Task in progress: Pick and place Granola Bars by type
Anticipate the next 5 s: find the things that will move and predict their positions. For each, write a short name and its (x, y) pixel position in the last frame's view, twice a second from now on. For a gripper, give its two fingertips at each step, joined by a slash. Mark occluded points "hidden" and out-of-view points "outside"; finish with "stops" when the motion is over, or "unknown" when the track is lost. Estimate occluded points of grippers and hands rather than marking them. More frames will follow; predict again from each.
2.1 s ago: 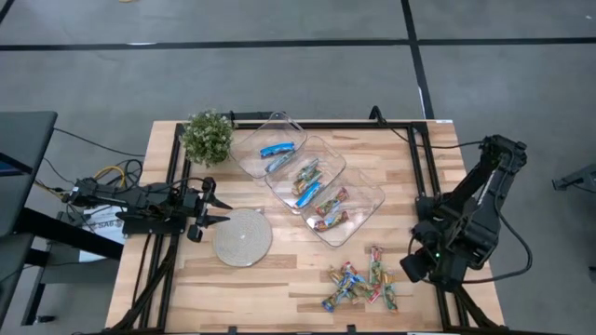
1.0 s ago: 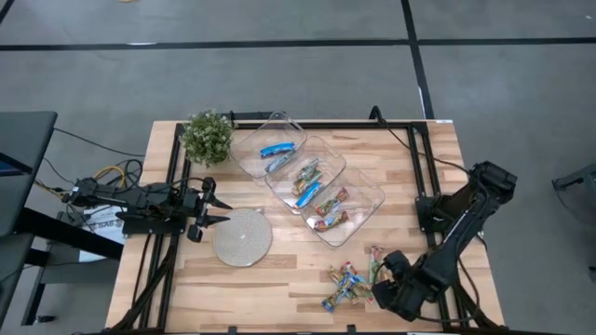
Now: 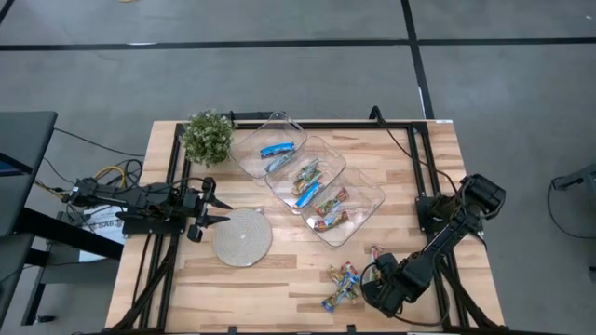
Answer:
green granola bar: hidden hidden (371, 284) (353, 266) (345, 235) (337, 203) (320, 180) (297, 162) (305, 174) (305, 179) (305, 181)
robot's right gripper: (382, 290)/(393, 286) (384, 288)/(388, 287) (373, 283)/(377, 283) (349, 266)/(351, 266) (339, 231)/(340, 230) (331, 207)/(333, 206) (319, 165)/(321, 166) (296, 153)/(298, 154) (307, 165)/(310, 167) (307, 177)/(309, 179) (308, 178)/(310, 179)

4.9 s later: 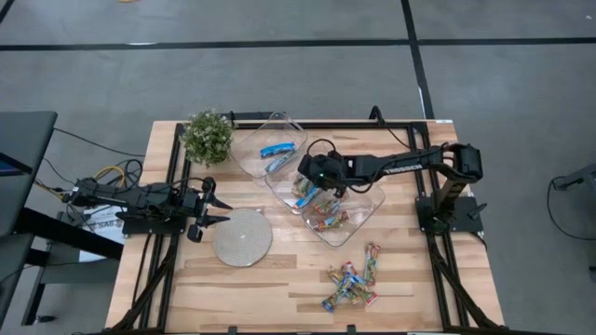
robot's right gripper: (308, 178)/(310, 179) (307, 176)/(312, 180) (302, 177)/(307, 180) (302, 181)/(307, 182) (313, 209)/(317, 205) (343, 262)/(346, 256) (373, 264)/(379, 259) (365, 266)/(371, 262) (366, 261)/(378, 256) (368, 263)/(382, 260) (369, 264)/(382, 262)

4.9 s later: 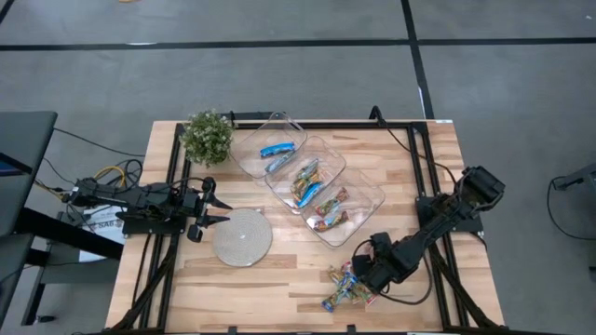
red granola bar: (371, 264) (371, 264) (363, 255) (355, 247) (345, 220) (335, 196) (328, 203) (327, 208) stops
robot's right gripper: (368, 264)/(382, 262) (374, 263)/(380, 262) (364, 259)/(367, 258) (350, 249)/(351, 249) (341, 212)/(342, 212) (334, 196)/(335, 196) (329, 205)/(330, 205) (324, 202)/(328, 204) (324, 205)/(329, 207) (331, 208)/(336, 209) (344, 246)/(348, 243)

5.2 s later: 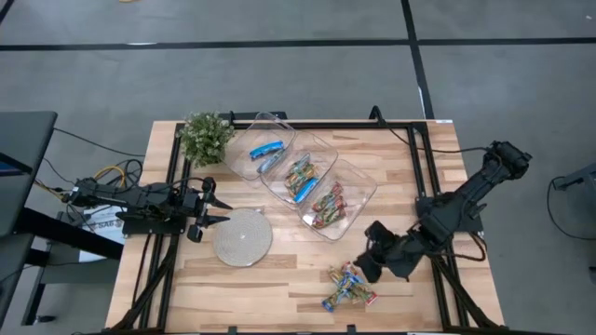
red granola bar: (359, 283) (359, 283) (359, 283) (359, 283) (358, 284) (354, 281) (349, 272) (336, 237) (325, 200) (330, 193) (329, 198)
robot's right gripper: (354, 263)/(357, 259) (366, 278)/(371, 268) (364, 294)/(370, 282) (356, 287)/(361, 275) (355, 292)/(360, 280) (356, 283)/(359, 279) (350, 272)/(351, 271) (333, 237)/(334, 237) (322, 199)/(323, 199) (329, 184)/(330, 185) (331, 197)/(332, 197)

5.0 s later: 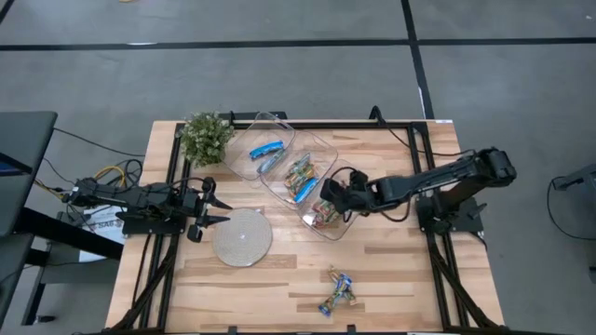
robot's right gripper: (331, 197)/(332, 197) (330, 202)/(333, 203) (326, 203)/(331, 204) (323, 230)/(326, 227) (342, 272)/(338, 265) (354, 282)/(346, 273) (351, 302)/(337, 290) (342, 310)/(329, 299) (343, 302)/(330, 291) (340, 297)/(331, 289) (334, 295)/(332, 293)

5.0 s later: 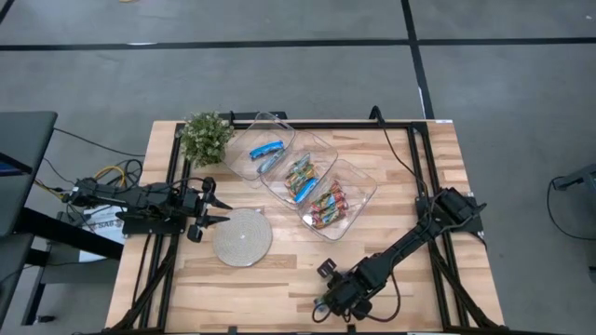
blue granola bar: (333, 296) (324, 304) (317, 310) (307, 301) (295, 283) (274, 234) (265, 176) (266, 121) (257, 143) (254, 150) (259, 152)
robot's right gripper: (334, 295)/(332, 293) (325, 304)/(323, 302) (317, 310)/(316, 308) (310, 301)/(308, 299) (299, 288)/(298, 285) (274, 244)/(273, 242) (259, 162)/(259, 160) (261, 129)/(263, 128) (246, 140)/(247, 141) (248, 144)/(249, 145) (255, 148)/(256, 149)

